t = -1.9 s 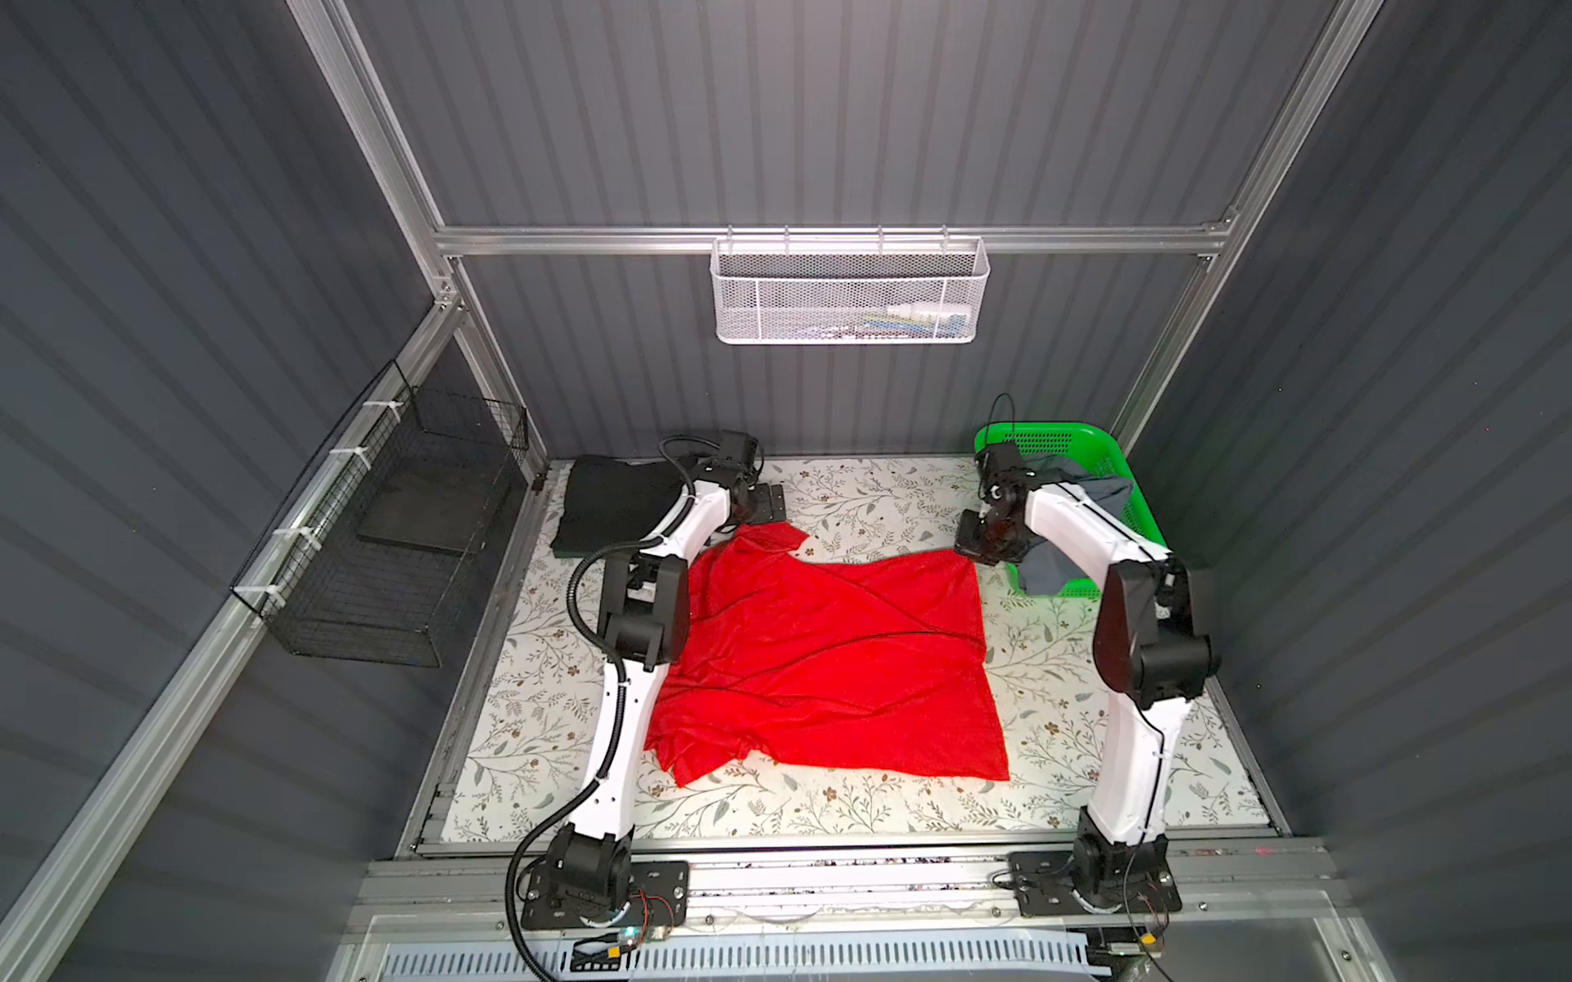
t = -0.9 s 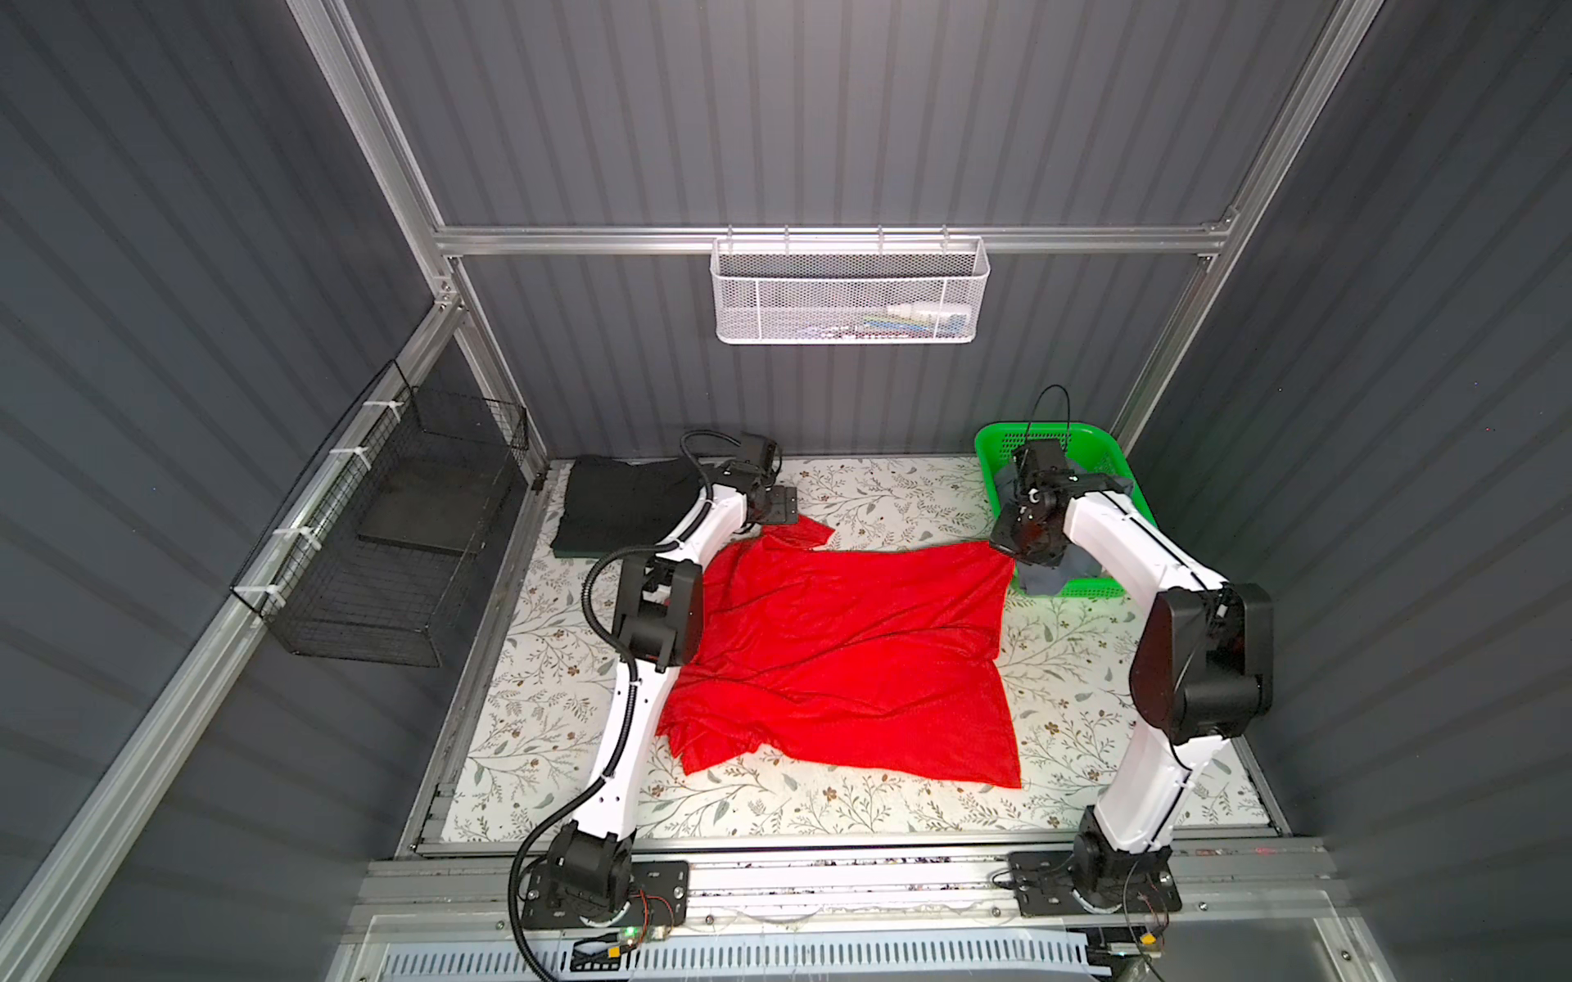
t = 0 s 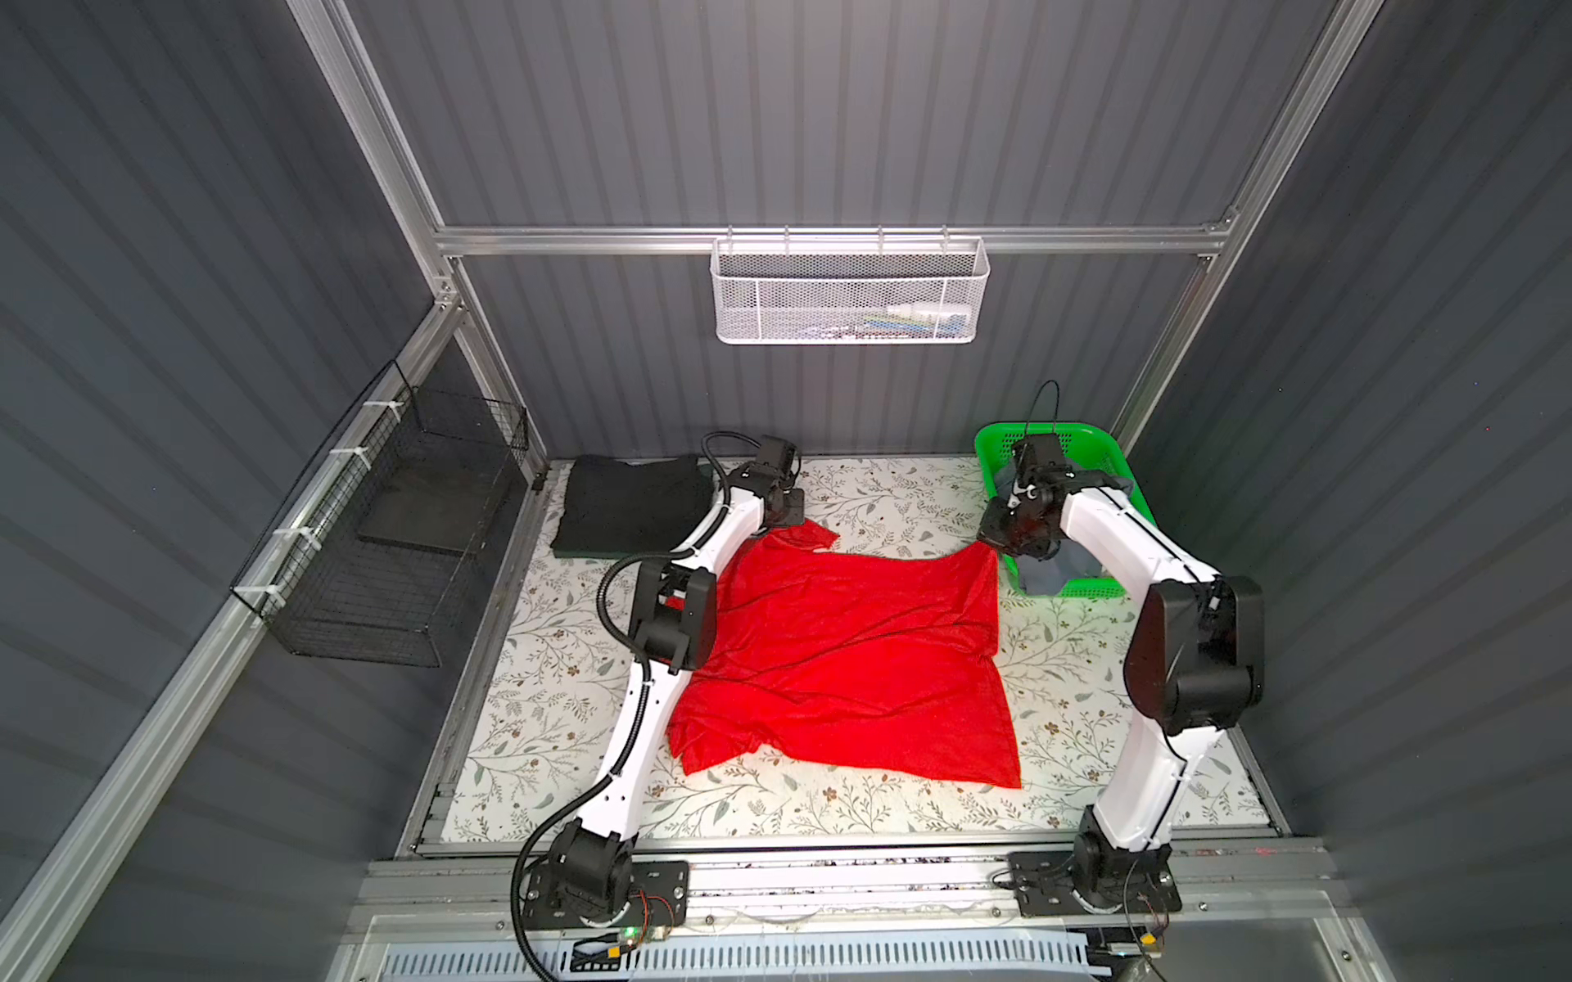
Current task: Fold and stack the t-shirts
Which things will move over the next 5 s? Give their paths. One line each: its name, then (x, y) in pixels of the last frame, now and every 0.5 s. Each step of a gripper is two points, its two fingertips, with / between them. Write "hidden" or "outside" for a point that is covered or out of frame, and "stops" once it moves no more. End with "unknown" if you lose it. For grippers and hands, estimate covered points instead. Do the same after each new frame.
red t-shirt: (845, 660) (840, 633) (844, 618) (836, 590) (836, 584) (840, 604) stops
robot's left gripper: (783, 514)/(783, 514) (711, 501)/(712, 501) (700, 490)/(700, 490) (679, 436)/(679, 436) (691, 443)/(692, 443) (658, 491)/(712, 481) (667, 600)/(728, 590) (694, 695)/(747, 687) (721, 694)/(733, 692) (721, 704)/(722, 704) (710, 746)/(734, 739)
robot's right gripper: (992, 543)/(992, 543) (980, 493)/(980, 493) (995, 486)/(995, 486) (995, 487)/(995, 487) (1001, 487)/(1001, 487) (987, 461)/(1022, 476) (995, 543)/(1049, 567) (1002, 674)/(1059, 704) (1000, 669)/(1053, 703) (993, 642)/(1048, 671) (955, 626)/(1010, 647)

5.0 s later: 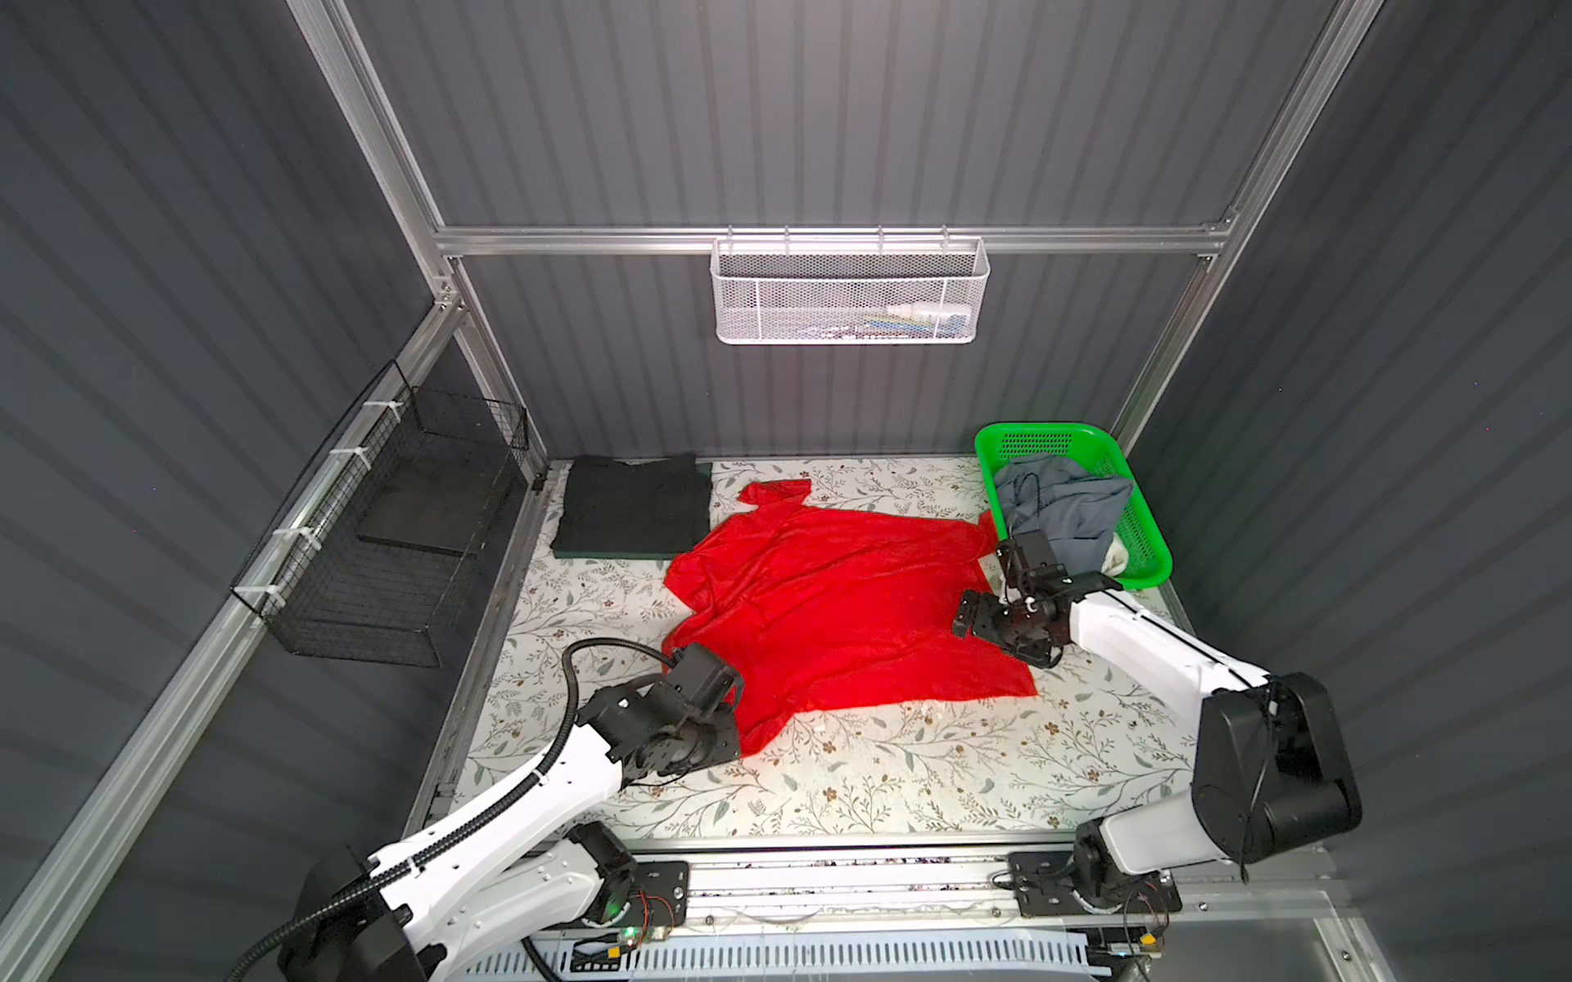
robot's left gripper: (710, 746)/(734, 739) (675, 711)/(739, 689) (649, 700)/(707, 679) (655, 658)/(709, 637) (657, 638)/(708, 615) stops
robot's right gripper: (955, 626)/(1010, 647) (951, 624)/(1006, 643) (923, 644)/(978, 656) (828, 696)/(878, 696) (778, 744)/(821, 733) (747, 763)/(785, 745) (746, 764)/(774, 749) (759, 757)/(764, 754) (778, 758)/(778, 758) (810, 785)/(810, 785) (806, 810)/(806, 810)

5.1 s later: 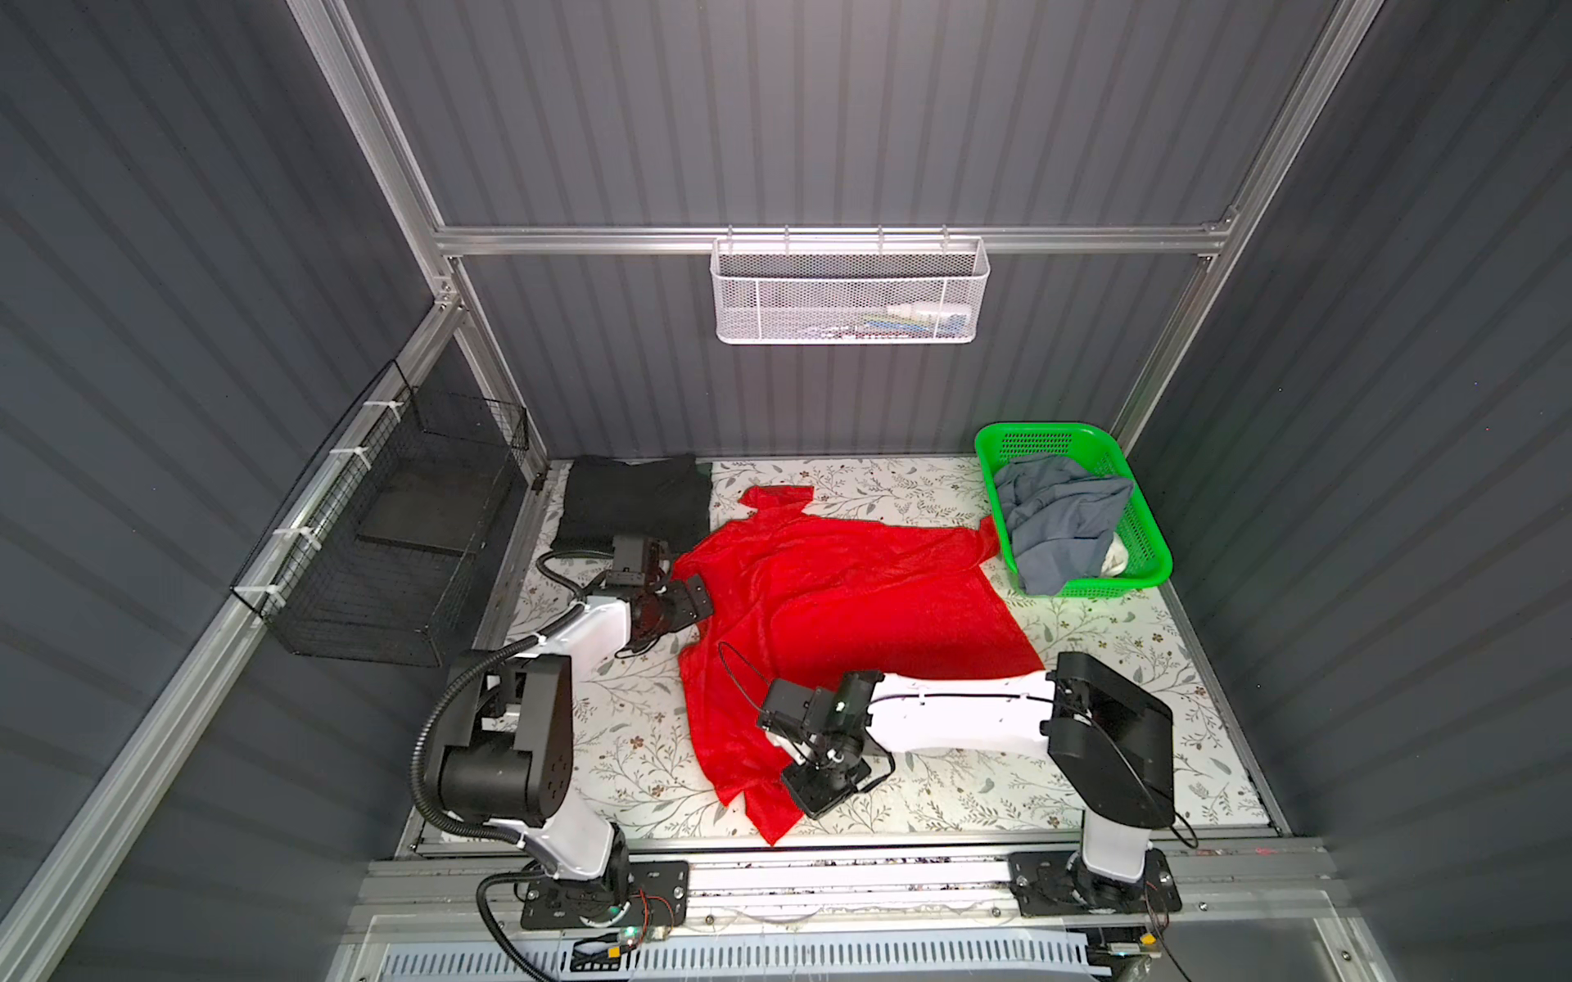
red t-shirt: (835, 638) (835, 638) (833, 639) (821, 641) (811, 643) (806, 645) (814, 654) (821, 667) stops
robot's left gripper: (657, 627)/(707, 603) (656, 620)/(708, 597) (694, 664)/(716, 656) (652, 663)/(654, 662) (618, 655)/(666, 623) (617, 630)/(667, 596) (621, 625)/(671, 593) (648, 593)/(698, 566) (722, 531)/(768, 516) (753, 512)/(794, 502) (771, 507)/(807, 501)
robot's right gripper: (805, 812)/(814, 806) (790, 776)/(838, 754) (826, 625)/(882, 625) (858, 604)/(915, 604) (926, 698)/(988, 702) (934, 717)/(984, 727) (951, 728)/(964, 731) (940, 752)/(987, 759) (932, 587)/(978, 599) (919, 576)/(956, 579) (923, 570)/(943, 570)

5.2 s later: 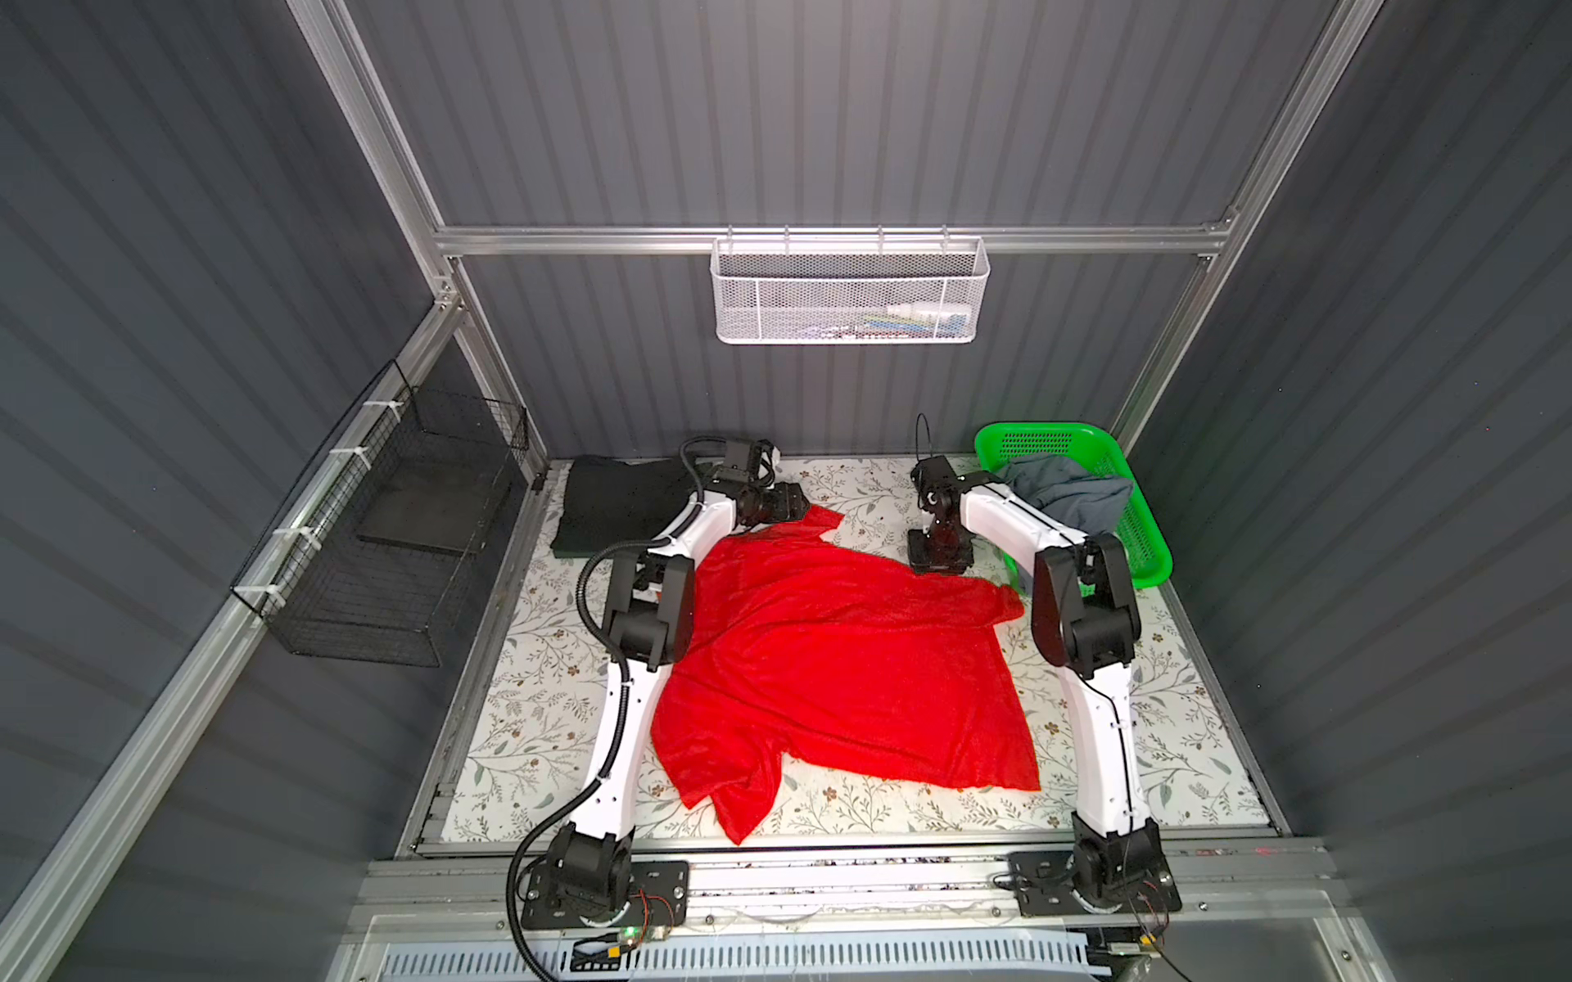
robot's left gripper: (777, 510)/(809, 505) (794, 517)/(794, 517) (783, 512)/(783, 512) (768, 489)/(769, 489) (759, 498)/(759, 498) (738, 496)/(780, 492) (754, 503)/(785, 501) (775, 503)/(776, 503) (774, 495)/(774, 495) (760, 472)/(760, 472) (746, 501)/(747, 501)
robot's right gripper: (916, 573)/(937, 573) (913, 577)/(920, 576) (909, 546)/(909, 546) (900, 518)/(900, 518) (883, 513)/(927, 504) (908, 507)/(960, 505) (899, 519)/(951, 522) (896, 531)/(947, 536) (890, 521)/(941, 527) (895, 528)/(943, 533) (908, 530)/(950, 535)

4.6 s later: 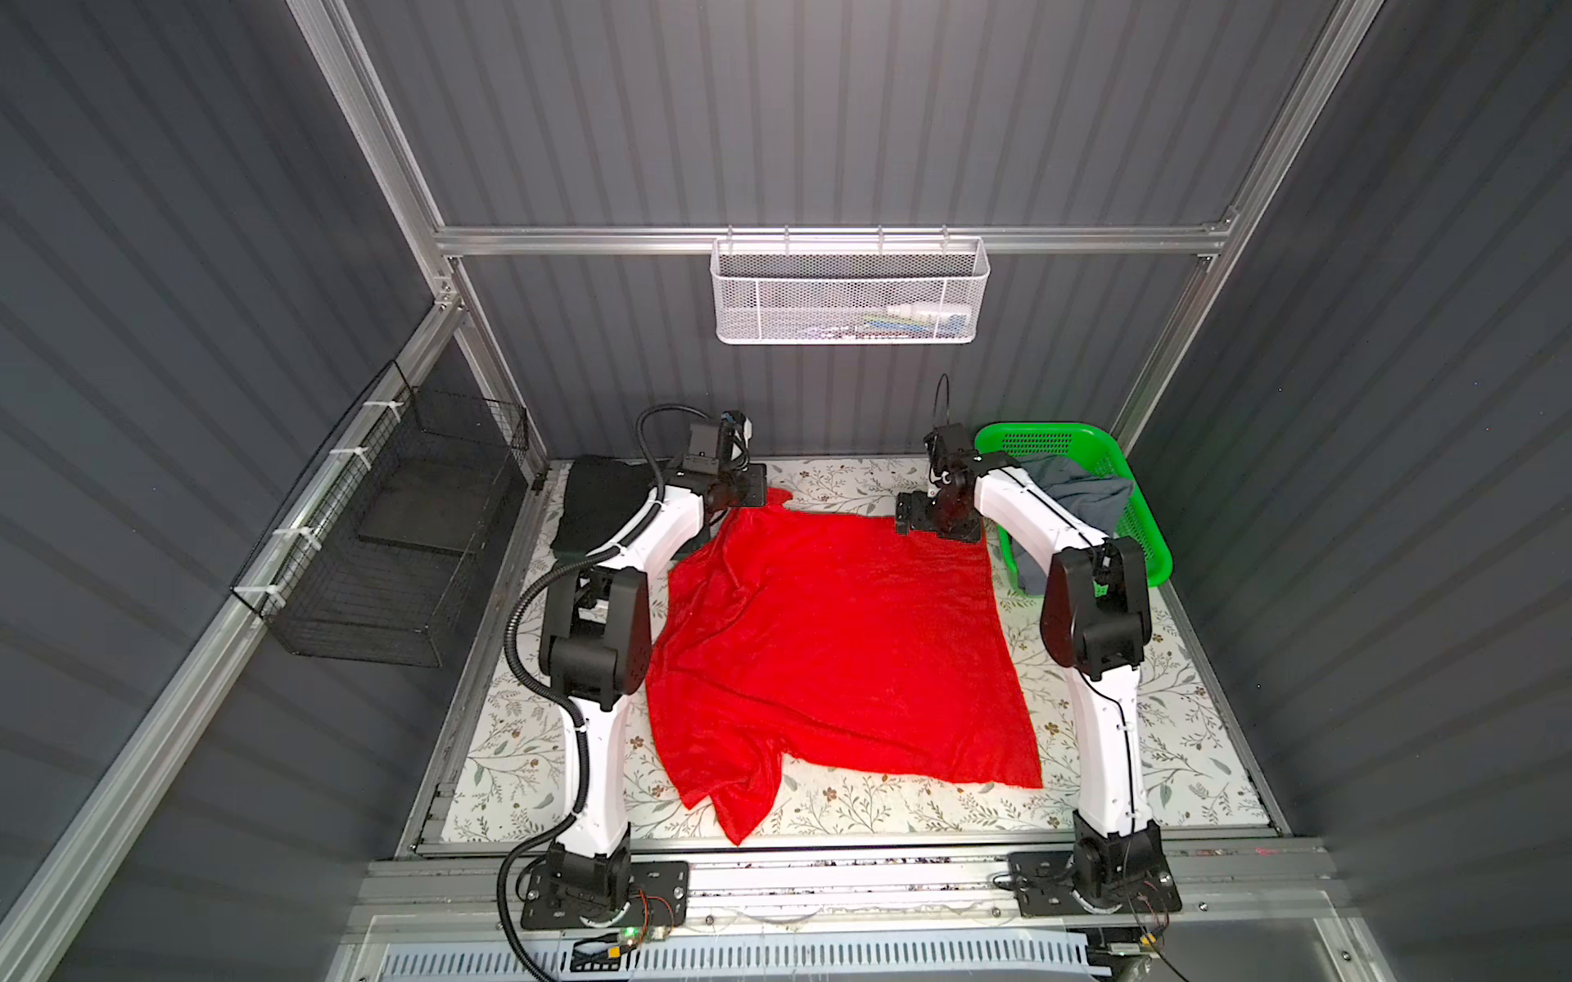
robot's left gripper: (758, 482)/(758, 482) (745, 494)/(745, 494) (742, 502)/(742, 502) (743, 505)/(743, 505) (748, 507)/(748, 507) (749, 510)/(749, 510) (750, 514)/(750, 514) (739, 483)/(739, 483) (740, 491)/(740, 491) (737, 532)/(737, 532) (726, 579)/(737, 576)
robot's right gripper: (898, 528)/(946, 533) (911, 528)/(954, 534) (936, 527)/(980, 533) (943, 524)/(988, 531) (939, 523)/(978, 530) (945, 522)/(973, 528) (962, 528)/(962, 528) (960, 514)/(960, 514) (967, 506)/(967, 506) (974, 529)/(974, 529) (966, 560)/(987, 559)

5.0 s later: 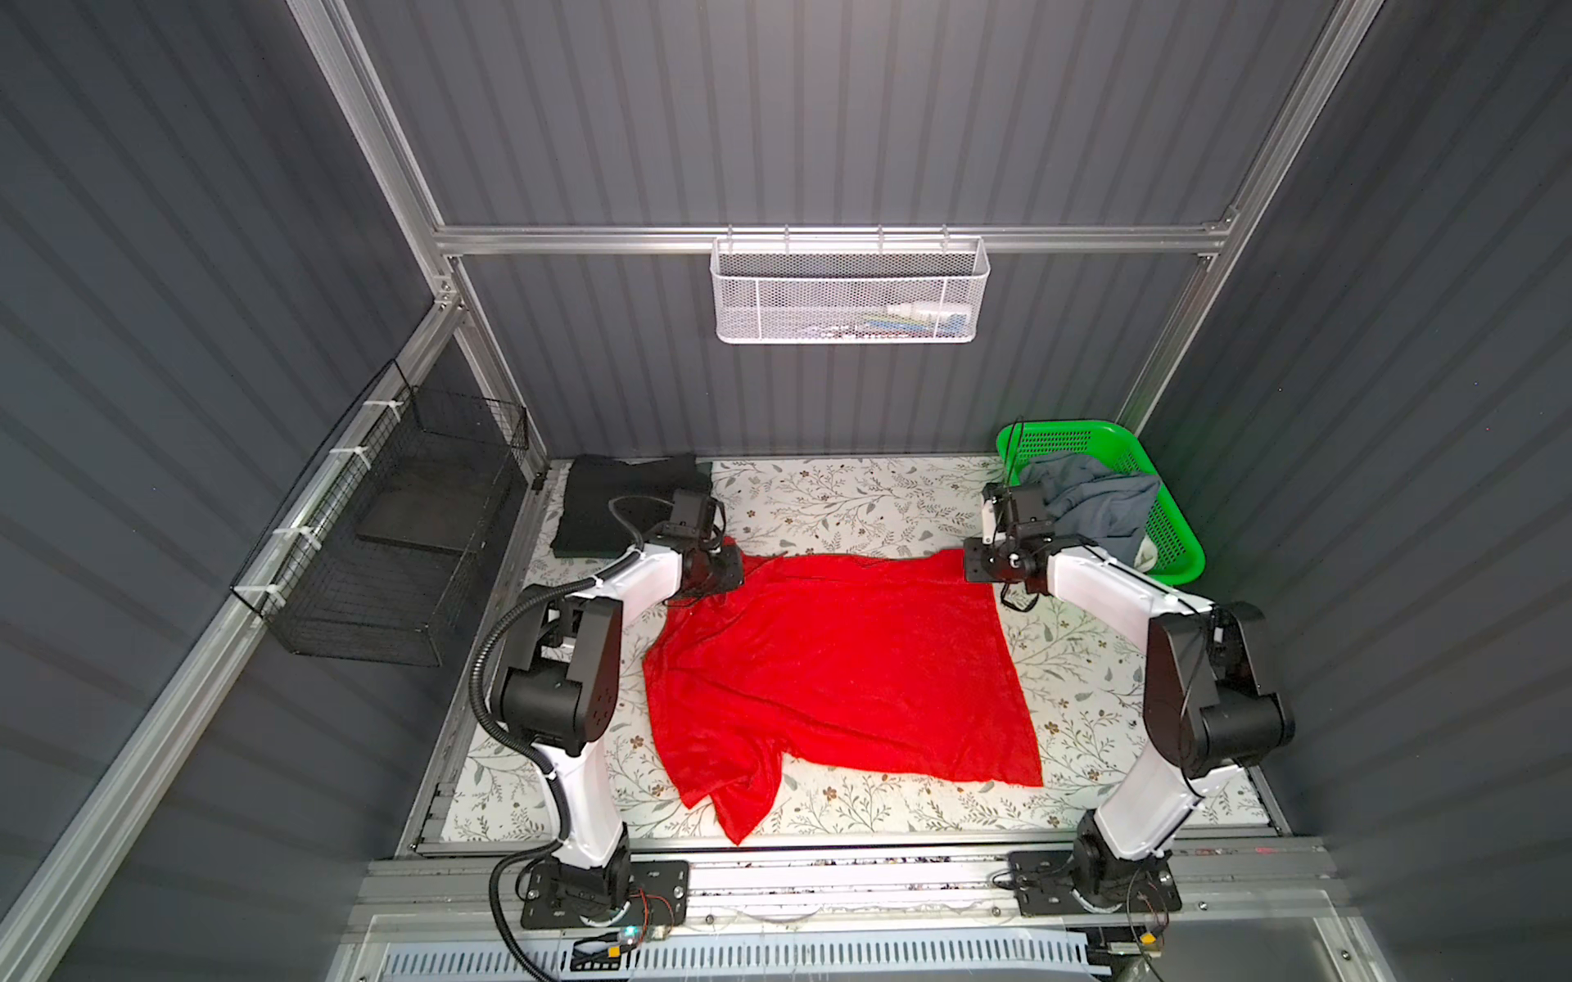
robot's left gripper: (726, 579)/(737, 576) (683, 592)/(723, 580) (677, 578)/(728, 561) (694, 571)/(746, 554) (699, 580)/(750, 563) (701, 582)/(752, 565) (700, 584)/(752, 567) (702, 588)/(753, 571) (700, 587)/(751, 570) (703, 580)/(754, 564) (704, 575)/(755, 558)
robot's right gripper: (966, 560)/(987, 559) (970, 561)/(1002, 567) (970, 555)/(1003, 562) (971, 571)/(983, 575) (965, 560)/(980, 563) (969, 559)/(969, 559) (959, 569)/(959, 569) (993, 621)/(993, 621) (976, 605)/(1020, 605) (976, 605)/(1006, 619) (984, 617)/(997, 623)

